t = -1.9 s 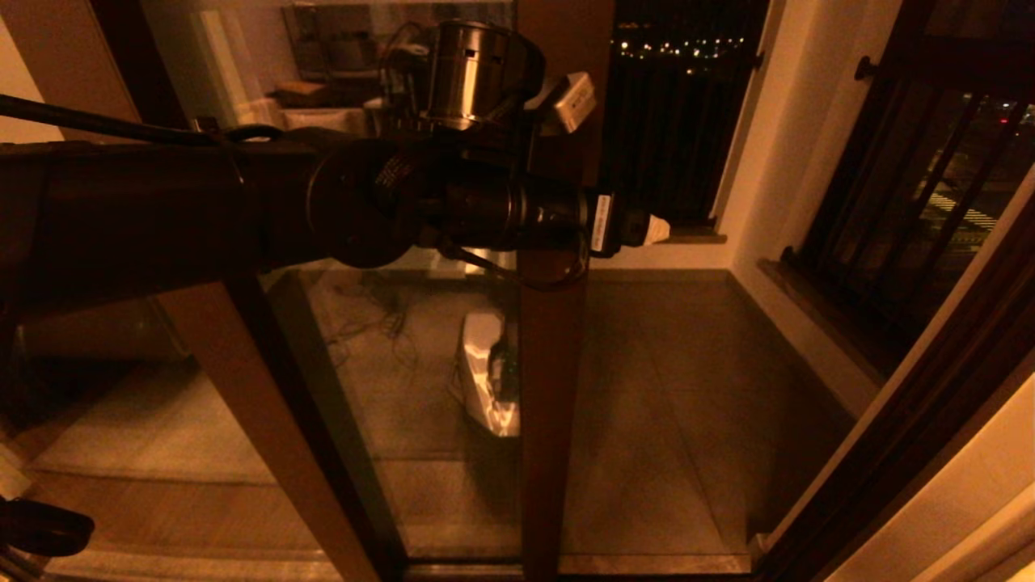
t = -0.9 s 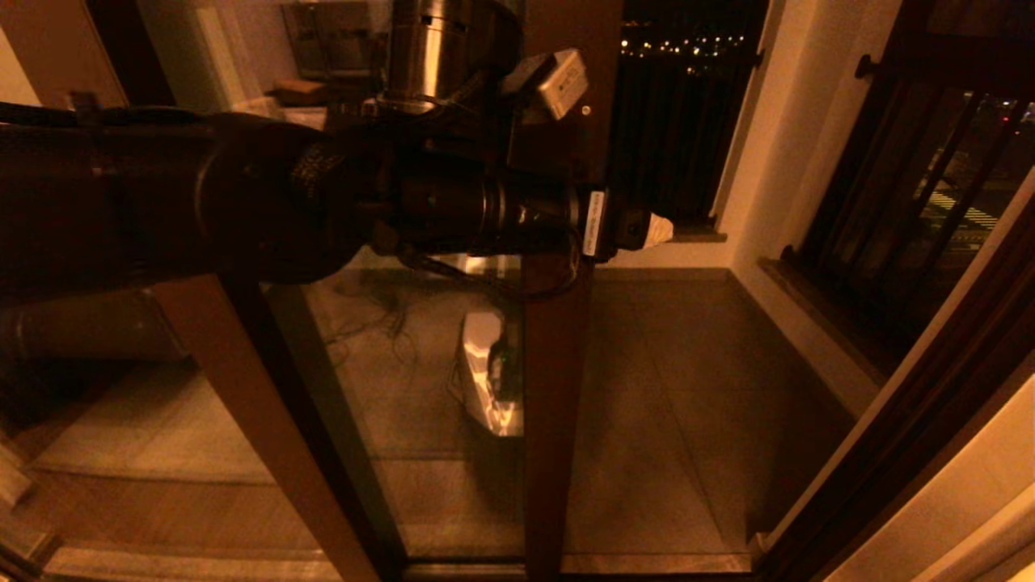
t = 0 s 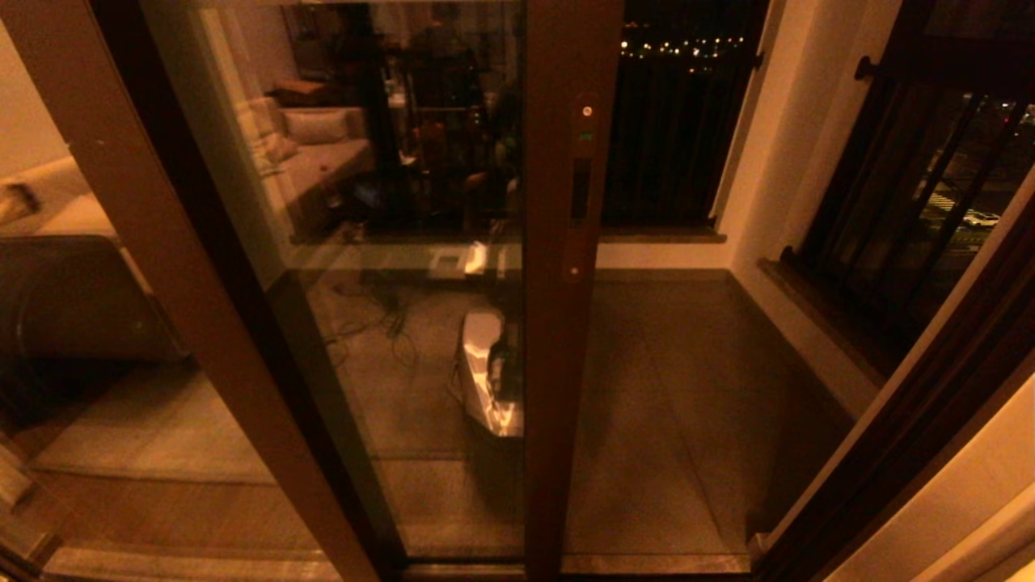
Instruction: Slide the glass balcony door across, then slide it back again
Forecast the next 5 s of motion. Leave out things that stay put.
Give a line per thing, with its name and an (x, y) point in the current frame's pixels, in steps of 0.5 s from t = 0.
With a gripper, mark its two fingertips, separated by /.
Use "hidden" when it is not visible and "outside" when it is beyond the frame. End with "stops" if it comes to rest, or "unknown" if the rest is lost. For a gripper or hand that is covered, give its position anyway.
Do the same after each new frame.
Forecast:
robot's left gripper: outside/(37, 151) outside outside outside outside outside outside outside stops

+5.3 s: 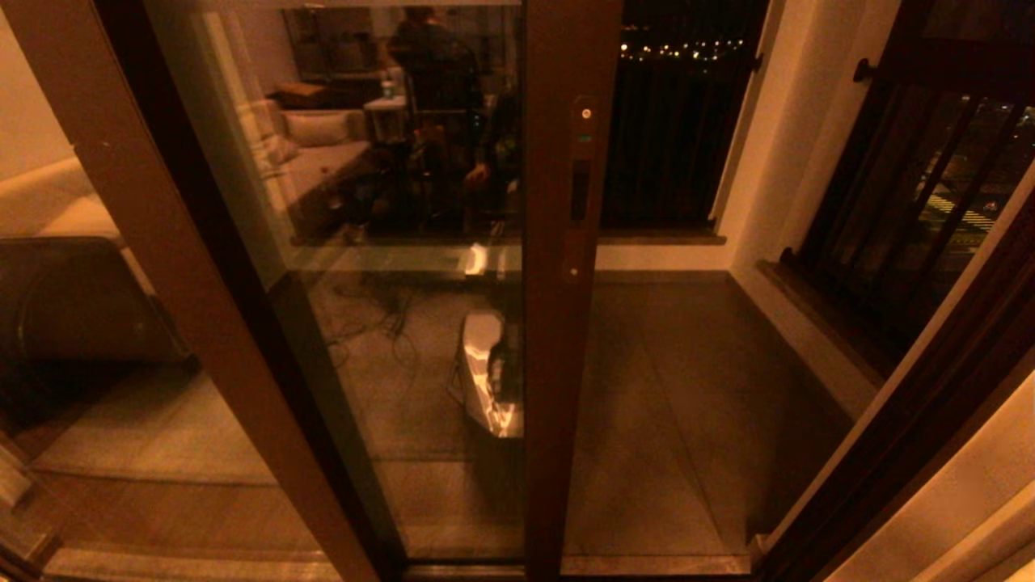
robot's right gripper: outside outside (707, 248)/(710, 248) (664, 232)/(668, 231) (668, 238)/(671, 238) (633, 226)/(637, 226) (616, 200)/(619, 200) (617, 190)/(621, 189) (597, 171)/(601, 171) (588, 193)/(591, 193) (590, 183)/(593, 182)

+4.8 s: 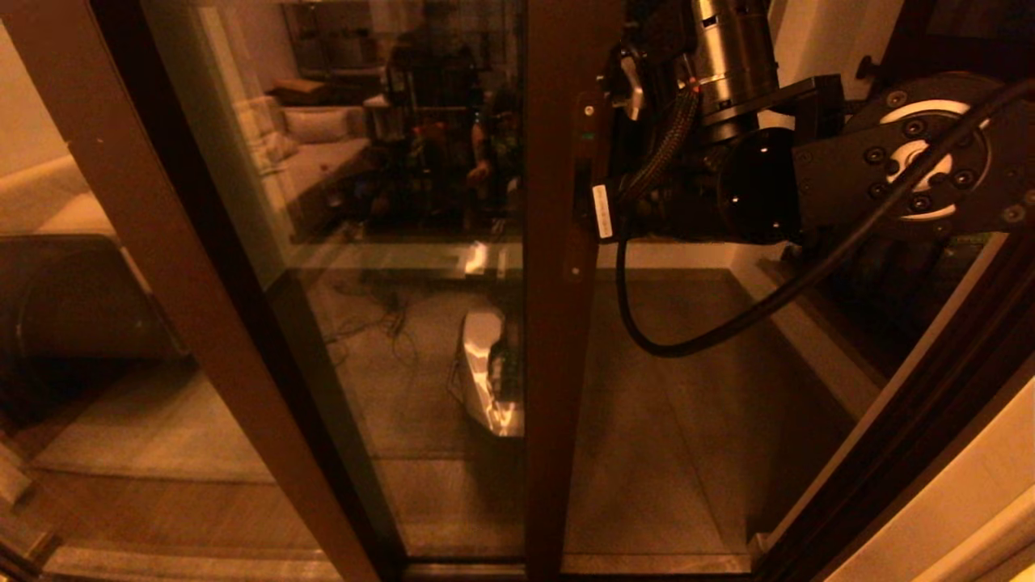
sliding glass door: (314, 278) (314, 278) (314, 278) (314, 278) (315, 278) (316, 278) (318, 278) (324, 278) (329, 278) (347, 278) (365, 278)
robot's right gripper: (588, 192)/(591, 192) (591, 180)/(594, 179) (606, 174)/(609, 174) (620, 168)/(623, 167) (630, 165)/(633, 165) (635, 165)/(638, 164) (643, 163)/(646, 162) (654, 159)/(657, 158) (668, 158)/(671, 157) (695, 155)/(698, 155) (727, 161)/(730, 160)

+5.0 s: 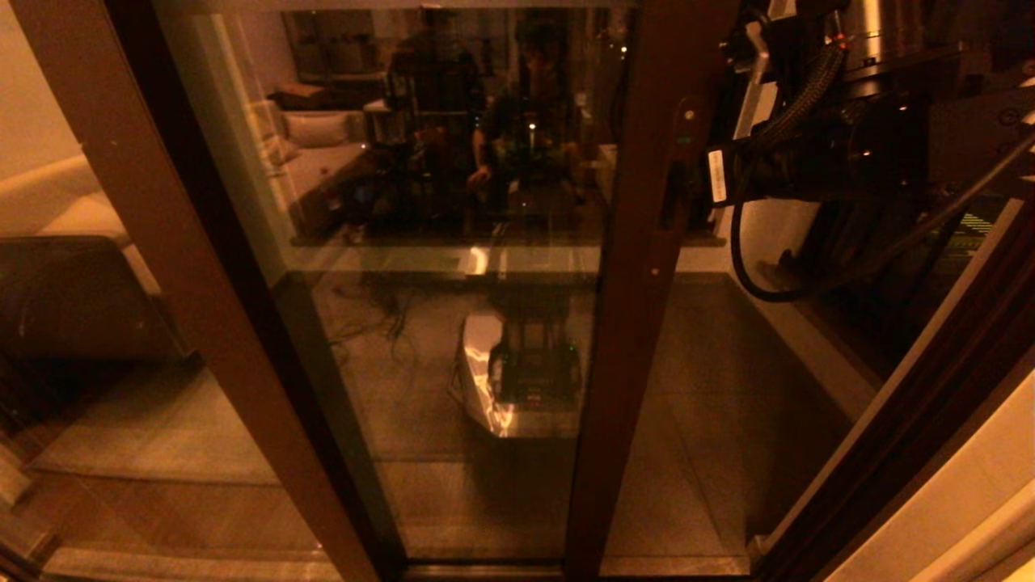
sliding glass door: (365, 278) (384, 277) (396, 276) (408, 276) (423, 275) (439, 275) (456, 275) (471, 275) (481, 275) (490, 275) (508, 275)
robot's right gripper: (727, 161)/(730, 160) (749, 171)/(752, 170) (775, 171)/(779, 170) (800, 171)/(804, 171) (822, 169)/(826, 168) (849, 176)/(852, 176) (878, 176)/(882, 176) (901, 179)/(905, 178) (921, 177)/(925, 176) (945, 174)/(949, 174) (966, 180)/(970, 180)

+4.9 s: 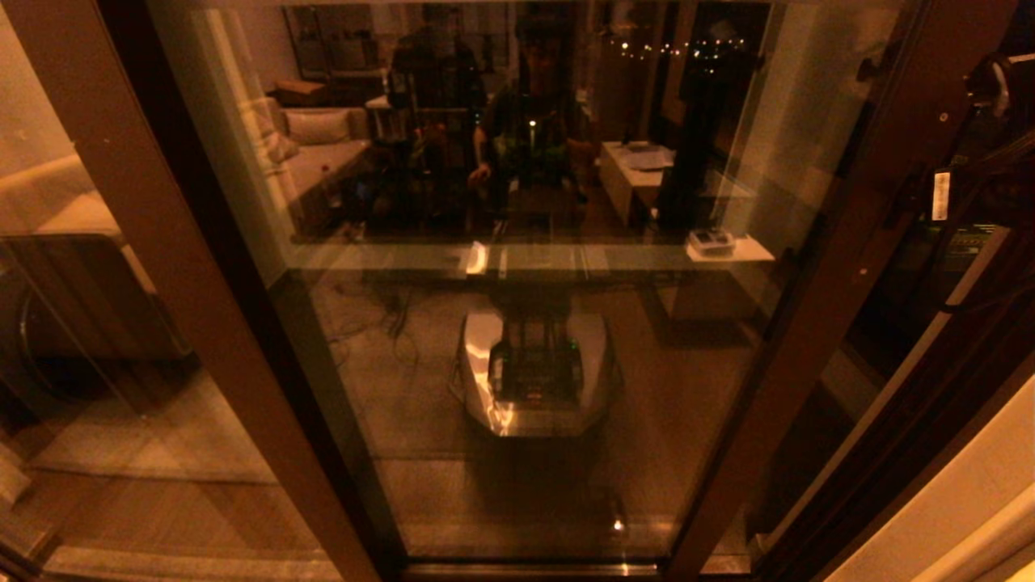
sliding glass door: (505, 275) (528, 275) (539, 275) (553, 273) stops
robot's right gripper: (963, 179)/(967, 179) (987, 179)/(991, 179) (1003, 181)/(1007, 181) (1021, 184)/(1025, 183) outside outside outside outside outside (1004, 186)/(1008, 186) (984, 193)/(988, 193)

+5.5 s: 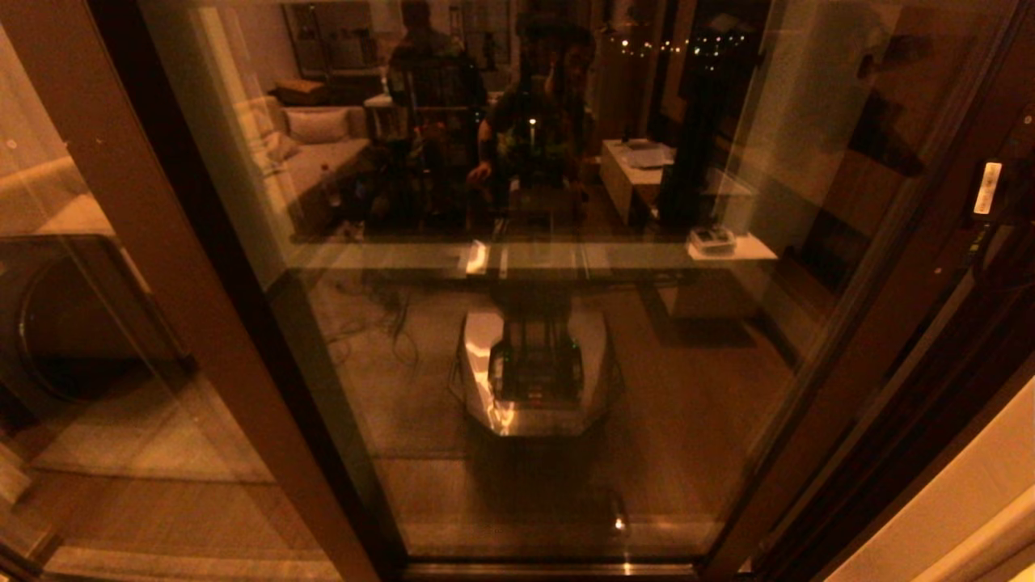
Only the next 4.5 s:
sliding glass door: (560, 273) (560, 273) (560, 273) (560, 273) (560, 274) (564, 275) (570, 275) (579, 275) stops
robot's right gripper: (972, 188)/(976, 188) (960, 187)/(964, 187) (956, 188)/(960, 188) (951, 188)/(955, 188) (954, 189)/(958, 190) (959, 191)/(963, 191) (974, 192)/(978, 193) (975, 192)/(979, 193) (984, 194)/(988, 195) (989, 193)/(993, 194)

